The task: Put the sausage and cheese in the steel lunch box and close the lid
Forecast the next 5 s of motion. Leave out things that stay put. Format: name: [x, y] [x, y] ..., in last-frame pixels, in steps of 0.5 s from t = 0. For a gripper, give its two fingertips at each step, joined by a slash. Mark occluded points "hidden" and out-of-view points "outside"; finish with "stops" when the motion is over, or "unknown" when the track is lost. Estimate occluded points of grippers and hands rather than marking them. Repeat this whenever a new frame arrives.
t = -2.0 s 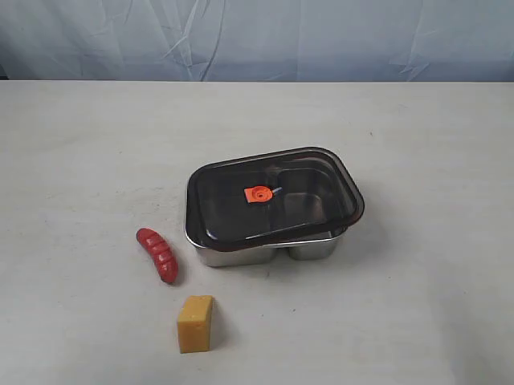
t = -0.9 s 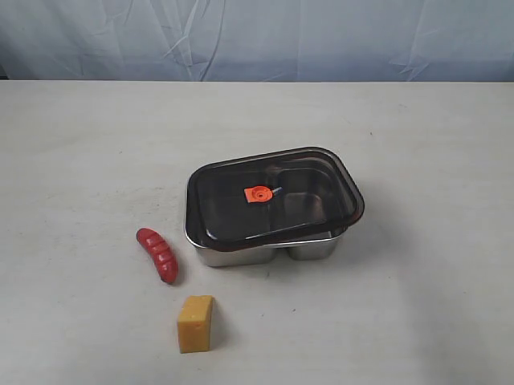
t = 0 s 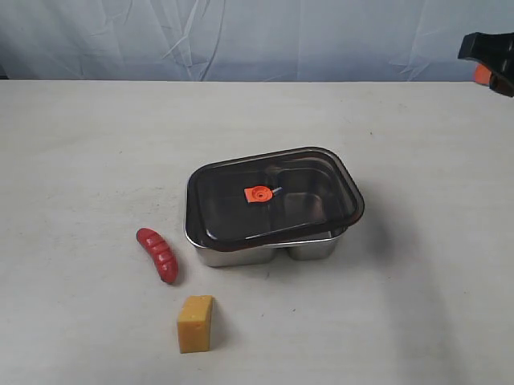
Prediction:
smoky transparent lid with orange valve: [274, 197] [274, 197] [274, 197] [274, 197] [272, 197] [269, 197] [263, 185] [276, 139] [367, 80] [424, 135] [419, 192]
robot's right gripper: [477, 76]/[508, 84] [394, 151]/[417, 161] [346, 174]/[364, 186] [347, 193]/[363, 205] [342, 195]/[351, 202] [339, 196]/[347, 202] [345, 173]/[351, 177] [322, 115]/[323, 118] [441, 56]/[447, 53] [478, 112]/[482, 105] [450, 216]/[451, 213]

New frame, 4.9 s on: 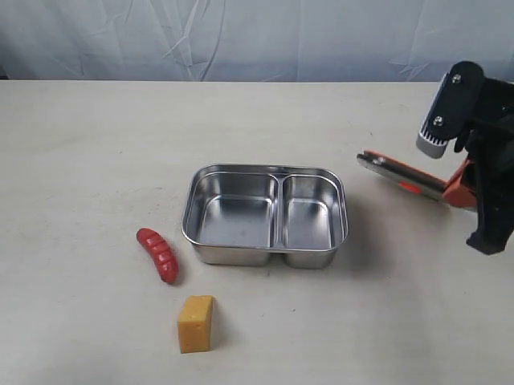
smoky transparent lid with orange valve: [419, 179] [416, 243] [410, 282] [401, 285] [393, 288] stops
red sausage: [159, 254] [159, 254] [159, 254] [159, 254] [159, 254] [159, 254] [160, 256] [167, 262] [180, 235] [237, 185] [231, 197]
robot's right gripper: [451, 197]/[452, 193] [454, 285]/[454, 284] [419, 350]/[419, 350] outside/[402, 336] [208, 234]/[233, 198] [115, 240]/[135, 204] [133, 263]/[151, 230] [146, 276]/[158, 255] [128, 209]/[141, 188] [222, 203]/[236, 186] [236, 213]/[256, 187]

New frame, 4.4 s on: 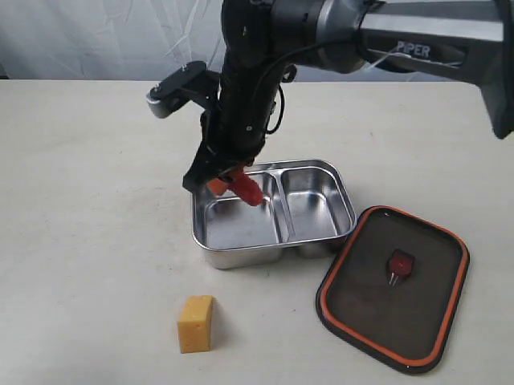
red sausage: [238, 182] [232, 194] [227, 207] [222, 219] hidden hidden hidden hidden [222, 219] stops
yellow cheese wedge: [195, 324] [195, 324] [195, 324] [195, 324] [195, 324] [195, 324] [196, 324] [214, 301] [287, 180] [319, 172] [321, 201]
robot's right gripper: [213, 190]/[228, 173] [233, 213]/[253, 188] [205, 196]/[240, 178] [138, 296]/[188, 275] [159, 314]/[208, 298] [161, 327]/[209, 313] [173, 344]/[218, 329] [171, 343]/[208, 331] [258, 183]/[294, 171] [314, 183]/[344, 174] [308, 187]/[347, 175]

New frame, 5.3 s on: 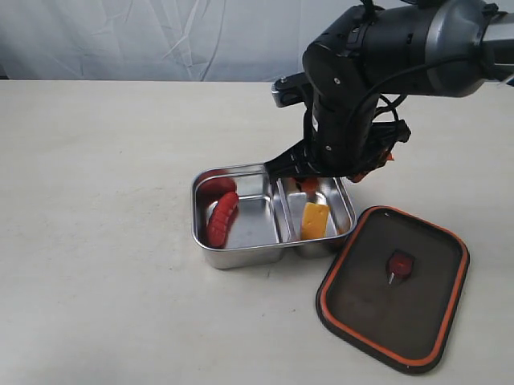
smoky transparent lid with orange valve: [393, 288] [393, 288] [393, 288] [393, 288] [393, 288] [393, 288] [393, 288] [393, 288] [392, 292] [397, 298] [421, 277]
steel two-compartment lunch box: [273, 213] [273, 213] [273, 213] [273, 213] [273, 213] [273, 213] [273, 213] [273, 213] [269, 212] [262, 210] [262, 210]
robot's right gripper: [310, 189]/[353, 175] [317, 139]/[366, 126] [314, 143]/[362, 128] [314, 172]/[360, 157] [306, 172]/[350, 155] [335, 204]/[381, 185] [398, 268]/[448, 261] [425, 298]/[479, 298] [418, 332]/[471, 334] [460, 340]/[473, 340] [481, 300]/[494, 299]

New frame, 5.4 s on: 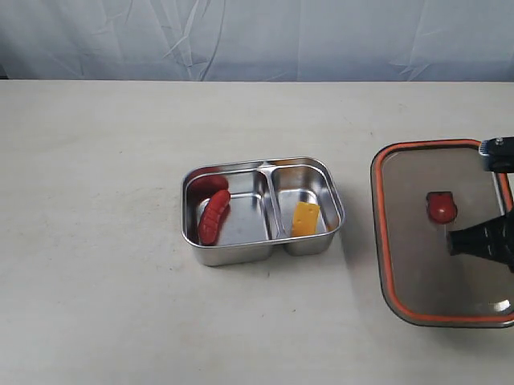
smoky transparent lid with orange valve: [447, 234] [405, 198] [363, 162] [321, 133] [277, 131] [249, 128] [231, 126] [231, 124] [228, 116] [218, 101] [188, 84]
robot's left gripper: outside outside [60, 126]/[69, 121] [126, 116]/[130, 111] [129, 110]/[130, 105] [156, 123]/[163, 124] [152, 120]/[163, 121] [198, 128]/[219, 133] [207, 126]/[214, 127] [199, 122]/[207, 124] [151, 80]/[162, 86]
robot's right gripper: outside [502, 199]/outside [452, 159]/[465, 157] [387, 159]/[398, 157] [347, 162]/[358, 160] [304, 149]/[315, 146] [302, 155]/[312, 153] [301, 159]/[311, 157] [302, 156]/[312, 154] [301, 153]/[331, 144] [353, 107]/[387, 96]

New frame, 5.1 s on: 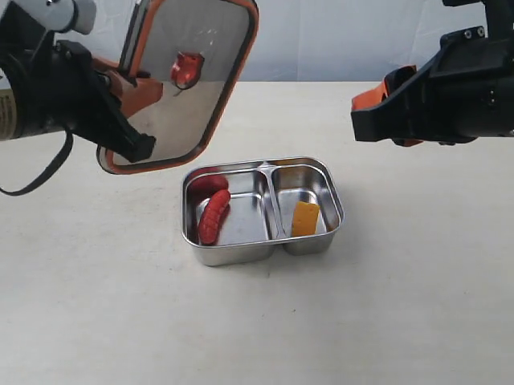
smoky transparent lid with orange valve: [180, 80] [229, 106] [226, 163] [230, 189] [236, 203] [239, 211] stops
robot's left gripper: [154, 85]/[164, 93] [199, 108]/[204, 122] [224, 166]/[225, 178] [236, 192]/[236, 203] [250, 201]/[248, 241] [235, 199]/[234, 244] [245, 212]/[241, 258] [231, 209]/[225, 255] [211, 204]/[210, 251] [198, 206]/[197, 254] [186, 192]/[190, 241]
robot's right gripper: [356, 107]/[390, 96] [358, 113]/[392, 102] [364, 124]/[398, 112] [366, 126]/[399, 113] [368, 133]/[402, 120] [369, 133]/[403, 121] [371, 133]/[404, 120] [371, 133]/[405, 120] [372, 133]/[406, 120] [373, 136]/[407, 123] [374, 138]/[407, 125]

